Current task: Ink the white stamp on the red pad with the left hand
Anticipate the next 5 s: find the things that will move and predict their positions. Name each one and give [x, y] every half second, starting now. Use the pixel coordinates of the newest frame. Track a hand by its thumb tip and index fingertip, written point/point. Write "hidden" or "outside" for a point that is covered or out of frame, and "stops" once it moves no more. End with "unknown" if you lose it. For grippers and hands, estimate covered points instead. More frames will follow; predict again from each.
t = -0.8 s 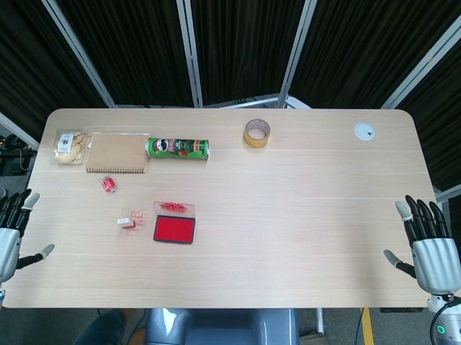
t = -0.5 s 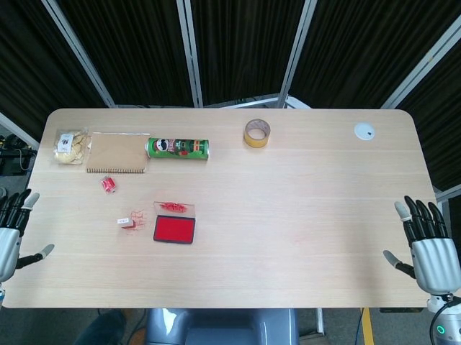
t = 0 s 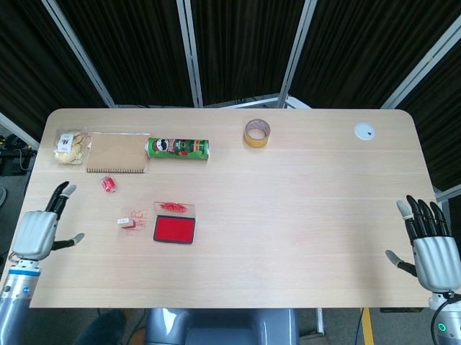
white stamp: [127, 223] [127, 223] [127, 223] [127, 223] [127, 223] [126, 224] [130, 225] [148, 228] [162, 228] [168, 229] [170, 230]
left robot hand: [83, 234]/[75, 186] [117, 226]/[116, 205] [125, 223]/[125, 213] [126, 224]/[126, 213] [127, 225]/[127, 217] [128, 226]/[128, 219] [132, 228]/[131, 219] [150, 230]/[149, 221] [165, 231]/[165, 221] [171, 231]/[170, 222] [174, 232]/[173, 223]
right robot hand: [387, 252]/[398, 202] [389, 252]/[400, 201] [390, 252]/[402, 201] [391, 252]/[402, 201] [391, 252]/[402, 201] [392, 252]/[403, 201] [392, 251]/[404, 200] [395, 250]/[407, 199] [400, 249]/[413, 198] stops

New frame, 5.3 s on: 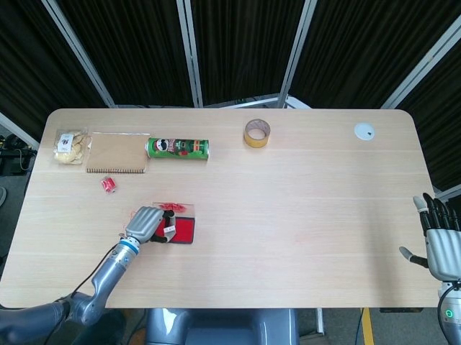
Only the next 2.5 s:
white stamp: [170, 230] [159, 223] [133, 223] stops
left robot hand: [174, 233]/[173, 224] [162, 225]/[161, 216] [135, 225]/[134, 217] [134, 224]/[137, 216] [132, 223]/[135, 198] [93, 235]/[89, 190]

